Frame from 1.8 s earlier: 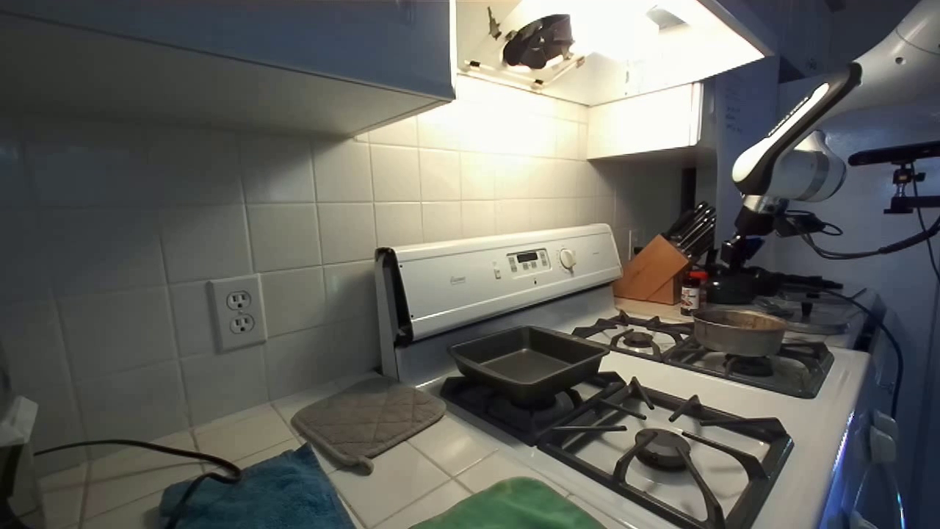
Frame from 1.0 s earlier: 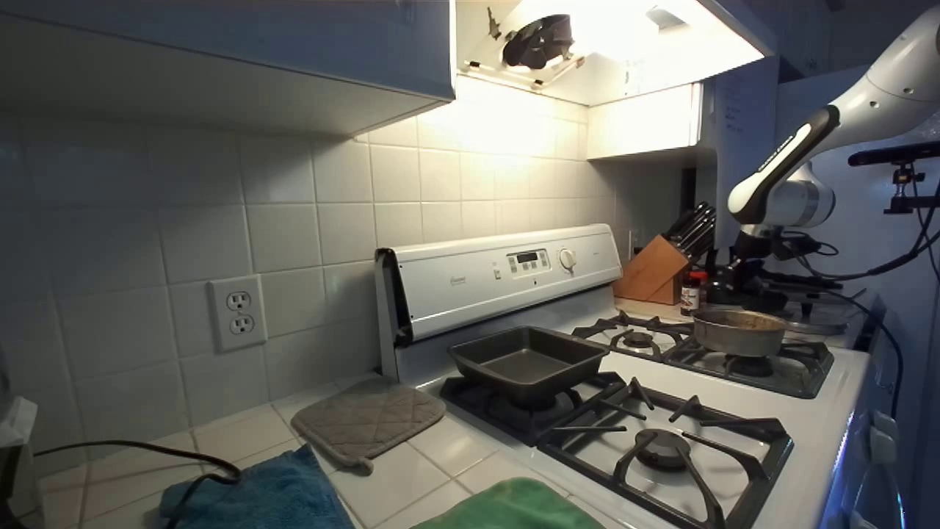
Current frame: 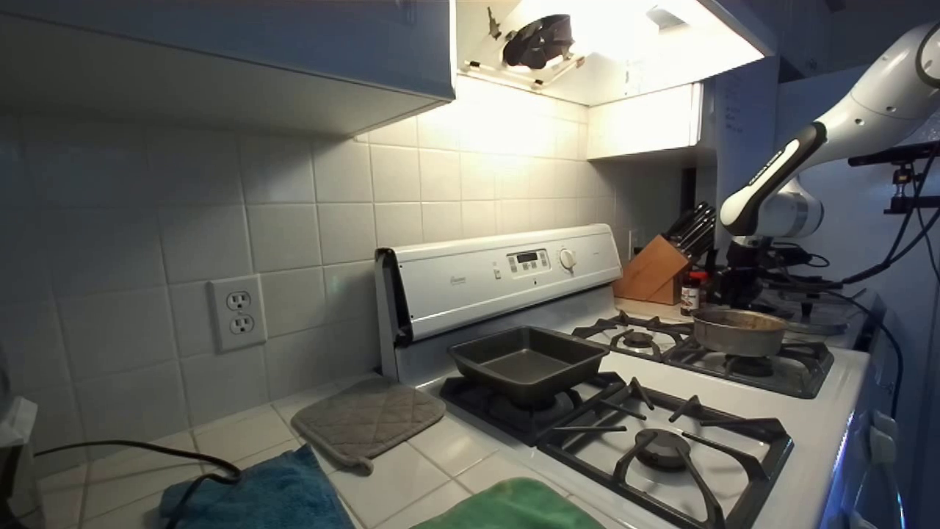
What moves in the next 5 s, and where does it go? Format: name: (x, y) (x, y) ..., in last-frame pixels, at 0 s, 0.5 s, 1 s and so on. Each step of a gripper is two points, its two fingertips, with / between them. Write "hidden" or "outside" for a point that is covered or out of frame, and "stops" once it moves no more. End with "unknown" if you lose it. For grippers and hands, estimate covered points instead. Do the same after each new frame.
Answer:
gripper: (734, 301)/(720, 304) (747, 293)/(721, 297) (764, 280)/(736, 285) (784, 283)/(744, 286) (804, 289)/(757, 291) (802, 289)/(753, 289) (808, 296)/(757, 294) (803, 309)/(753, 303) (806, 325)/(755, 319) (802, 330)/(760, 324) (800, 331)/(760, 325)

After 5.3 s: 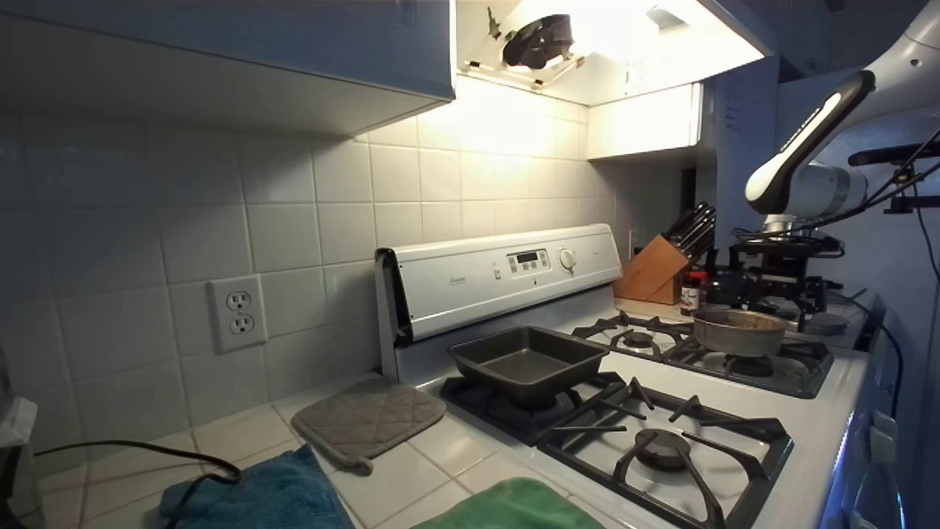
small metal saucepan: (742, 332) (741, 332) (738, 331) (728, 327) (714, 325) (702, 324) (690, 322) (678, 320) (667, 319) (657, 318) (651, 317)
gripper: (801, 332)/(753, 323) (780, 338)/(753, 333) (772, 338)/(754, 334) (760, 330)/(743, 326) (742, 327)/(726, 323) (729, 328)/(714, 323) (715, 322)/(702, 318) (706, 323)/(693, 318) (695, 322)/(683, 318) (685, 322)/(673, 317) (680, 321)/(669, 316)

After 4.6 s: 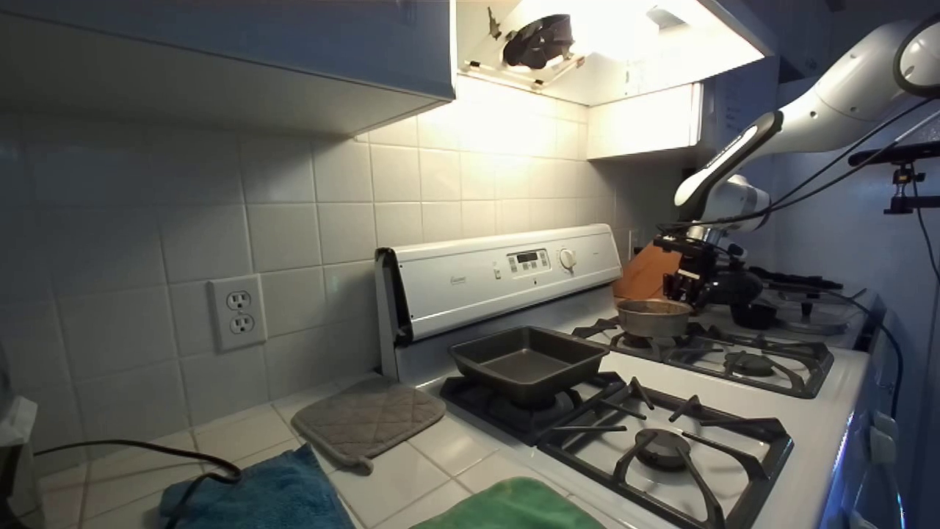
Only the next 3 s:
gripper: (684, 322)/(672, 317) (680, 320)/(667, 315) (687, 317)/(659, 306) (690, 305)/(657, 292) (710, 297)/(669, 287) (741, 293)/(698, 288) (765, 287)/(730, 288)

